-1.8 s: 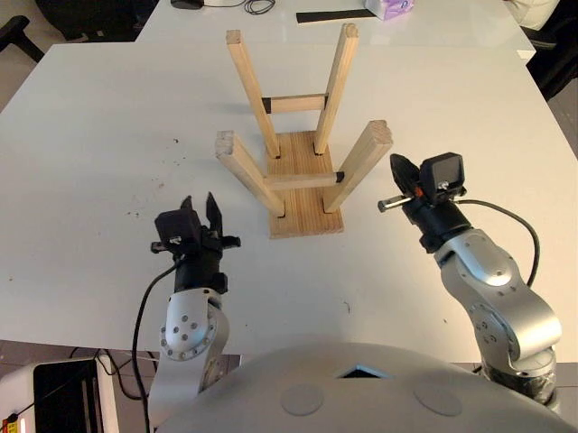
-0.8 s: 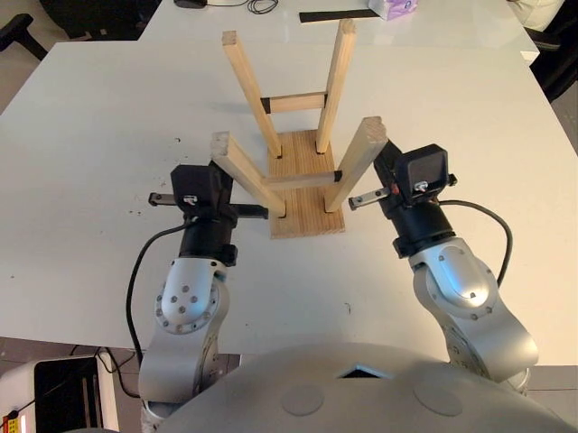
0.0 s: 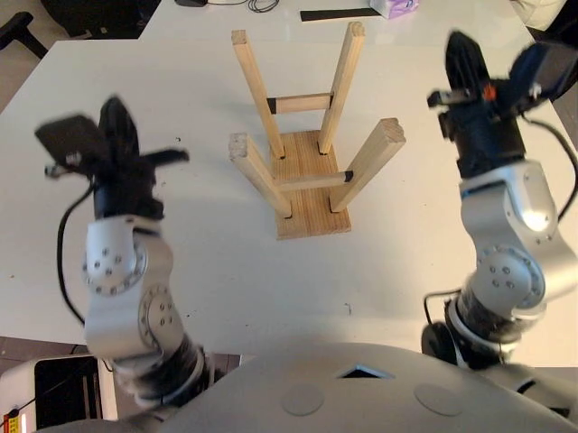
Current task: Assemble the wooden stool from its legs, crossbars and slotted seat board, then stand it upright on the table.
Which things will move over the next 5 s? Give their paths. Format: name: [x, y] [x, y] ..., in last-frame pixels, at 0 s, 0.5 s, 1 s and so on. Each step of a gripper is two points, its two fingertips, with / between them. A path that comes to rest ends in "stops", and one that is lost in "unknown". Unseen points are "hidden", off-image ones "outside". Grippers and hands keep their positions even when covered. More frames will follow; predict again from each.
wooden stool: [310, 144] [310, 144] [310, 144] [310, 144] [310, 144] [306, 149] [325, 160] [323, 156] [324, 157] [325, 161] [326, 172]
left gripper: [112, 96]/[117, 96] [231, 0]/[238, 0] [254, 62]/[259, 63] [268, 130]/[272, 132] [282, 198]/[284, 201] [279, 212]/[281, 215] [258, 190]/[260, 193] [217, 173]/[218, 177] [256, 213]/[258, 216] [258, 224]/[259, 228] [256, 241]/[258, 246]
right gripper: [452, 32]/[459, 31] [360, 0]/[368, 0] [350, 59]/[356, 54] [354, 106]/[357, 101] [358, 153]/[359, 148] [331, 184]/[331, 180] [319, 233]/[319, 229] [367, 228]/[367, 226] [386, 202]/[387, 198] [386, 211]/[387, 207] [392, 230]/[392, 226]

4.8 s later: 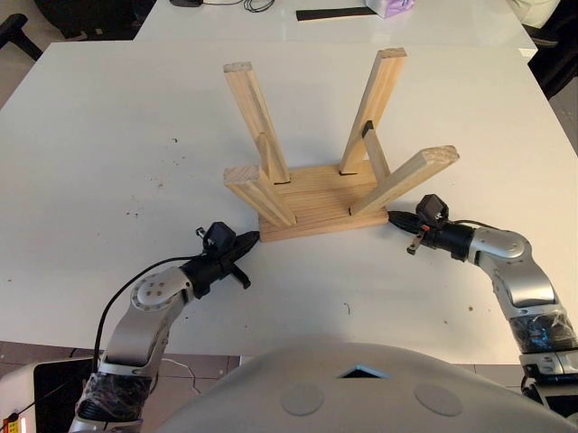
wooden stool: [325, 163] [328, 186] [331, 208] [333, 186] [328, 171] [315, 171] [304, 173] [302, 173] [302, 172] [310, 170] [308, 156]
left gripper: [258, 231]/[260, 235] [252, 257]/[254, 262] [247, 283]/[247, 289] [243, 252]/[244, 257] [248, 235]/[249, 240] [245, 242]/[247, 246] [211, 249]/[217, 255] [218, 237]/[224, 250] [236, 220]/[240, 243] [252, 218]/[255, 234] [240, 195]/[241, 200]
right gripper: [387, 216]/[387, 212] [400, 251]/[400, 247] [413, 287]/[413, 281] [420, 263]/[421, 257] [418, 237]/[419, 232] [405, 228]/[406, 221] [394, 248]/[397, 236] [378, 255]/[383, 236] [360, 259]/[368, 233] [352, 250]/[359, 230] [357, 227]/[363, 217]

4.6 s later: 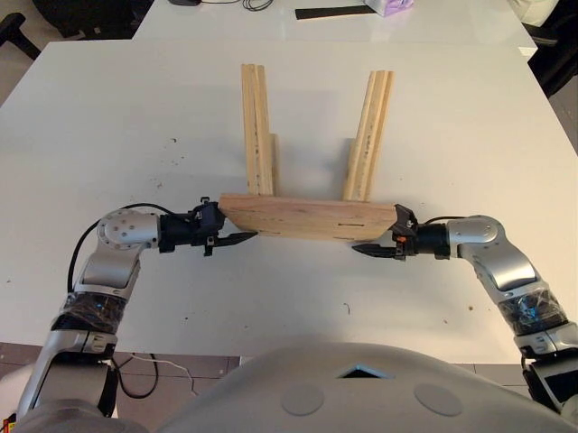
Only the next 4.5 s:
wooden stool: [312, 170] [307, 153] [301, 135] [298, 119] [310, 107] [311, 96] [273, 89] [258, 86] stops
left gripper: [255, 219]/[258, 233] [237, 190]/[237, 192] [219, 160]/[216, 152] [207, 131]/[203, 113] [224, 102]/[224, 81] [230, 79]/[232, 54] [191, 77]/[188, 50] [114, 96]/[111, 67] [129, 147]/[169, 125] [107, 142]/[158, 118]
right gripper: [351, 247]/[358, 230] [359, 222]/[364, 214] [367, 198]/[371, 198] [375, 170]/[378, 174] [383, 132]/[390, 119] [397, 97]/[410, 68] [434, 75]/[462, 33] [472, 52]/[489, 9] [406, 69]/[439, 62] [385, 70]/[427, 68]

